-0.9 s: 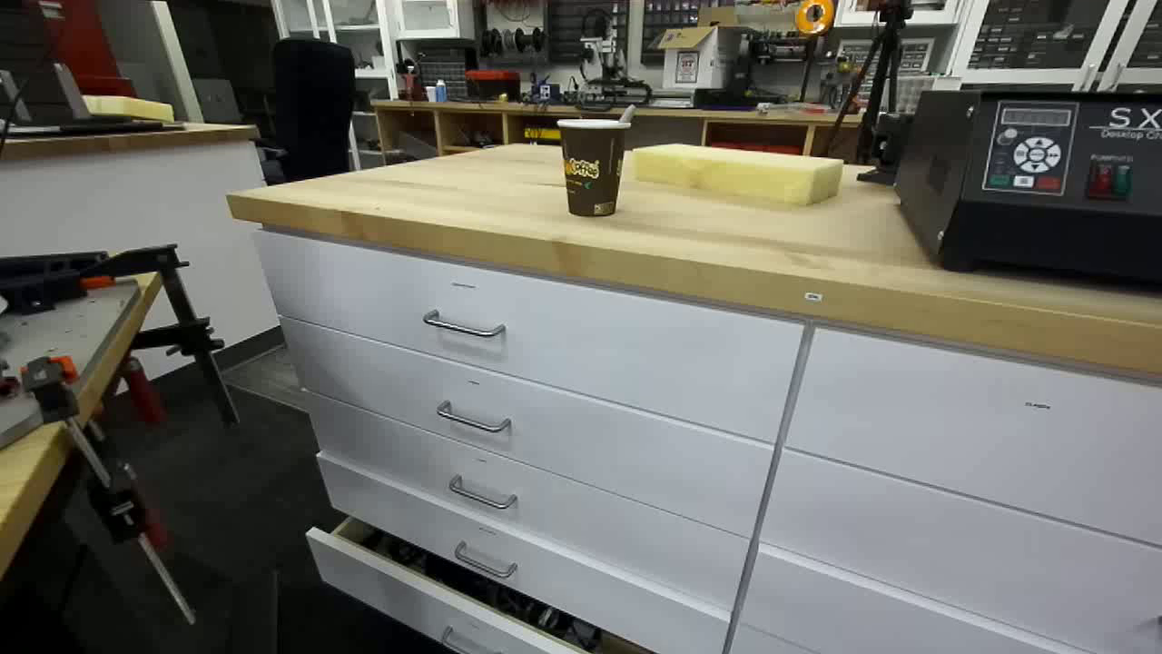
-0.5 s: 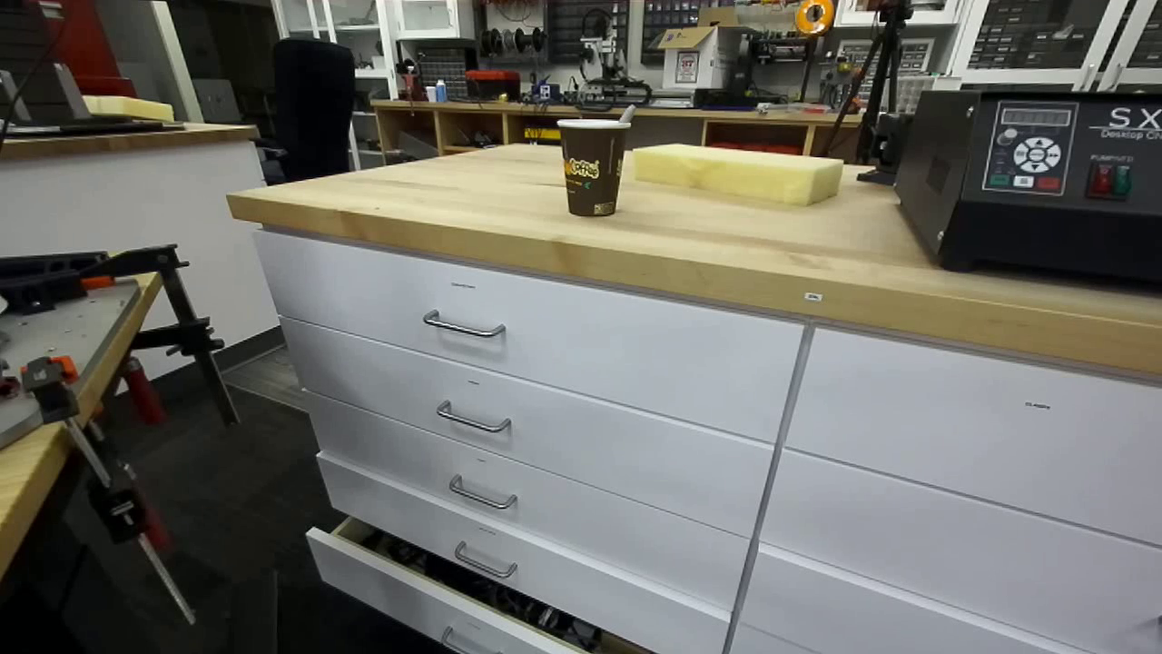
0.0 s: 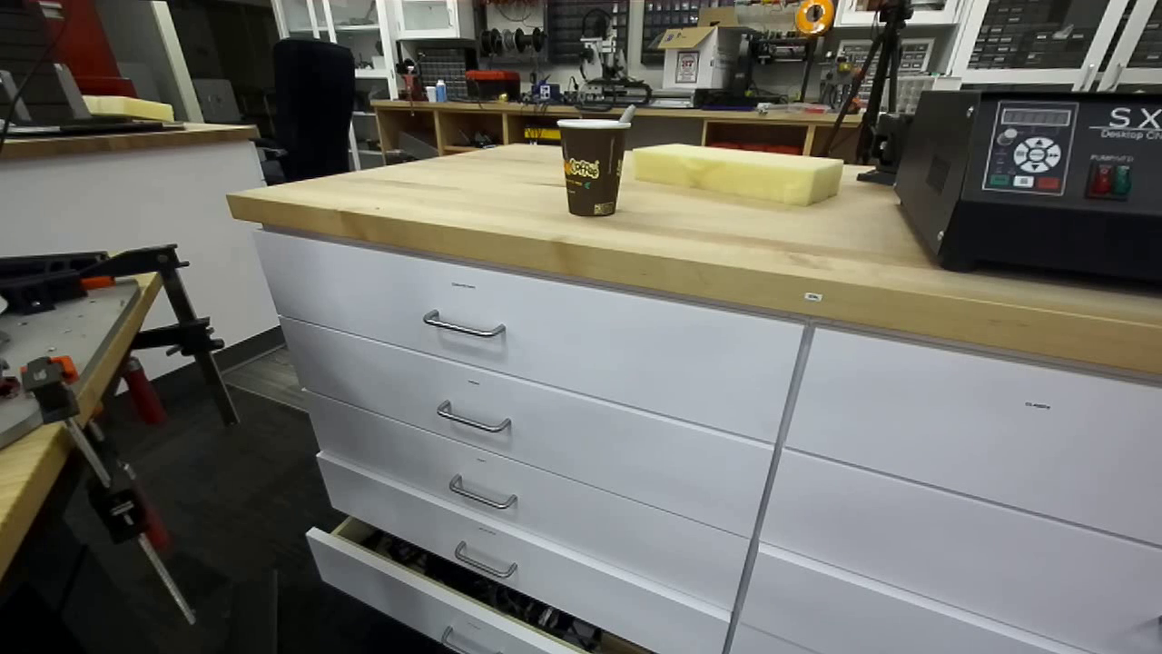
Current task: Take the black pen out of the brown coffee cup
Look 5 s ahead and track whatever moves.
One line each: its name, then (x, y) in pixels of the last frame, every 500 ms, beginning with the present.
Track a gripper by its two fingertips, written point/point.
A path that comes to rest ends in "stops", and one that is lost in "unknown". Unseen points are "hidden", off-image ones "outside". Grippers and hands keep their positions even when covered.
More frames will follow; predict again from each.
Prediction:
black robot gripper: outside outside outside outside outside (608, 5)/(619, 2) (608, 43)/(621, 37) (615, 88)/(636, 77) (623, 110)/(638, 101) stops

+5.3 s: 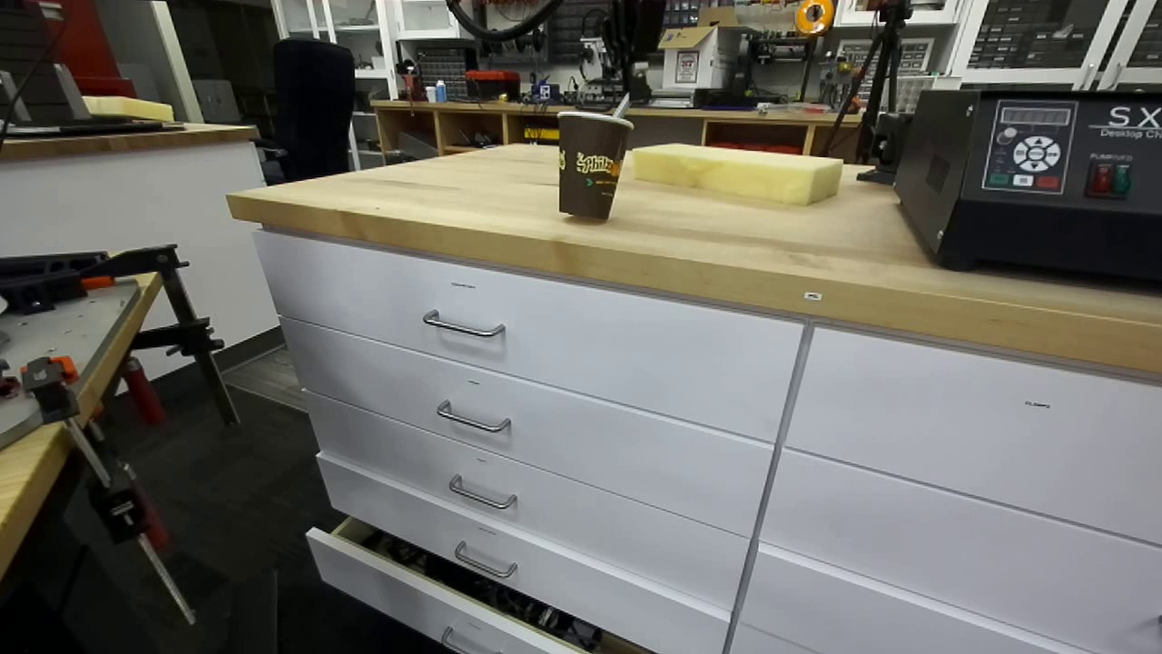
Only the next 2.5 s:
pen with black cap: (603, 138) (598, 109) (596, 82) (567, 60) (477, 61) (387, 62)
black robot gripper: (625, 102)/(632, 98) (620, 73)/(627, 69) (614, 45)/(621, 42) (585, 25)/(593, 21) (498, 29)/(507, 27) (410, 34)/(420, 33)

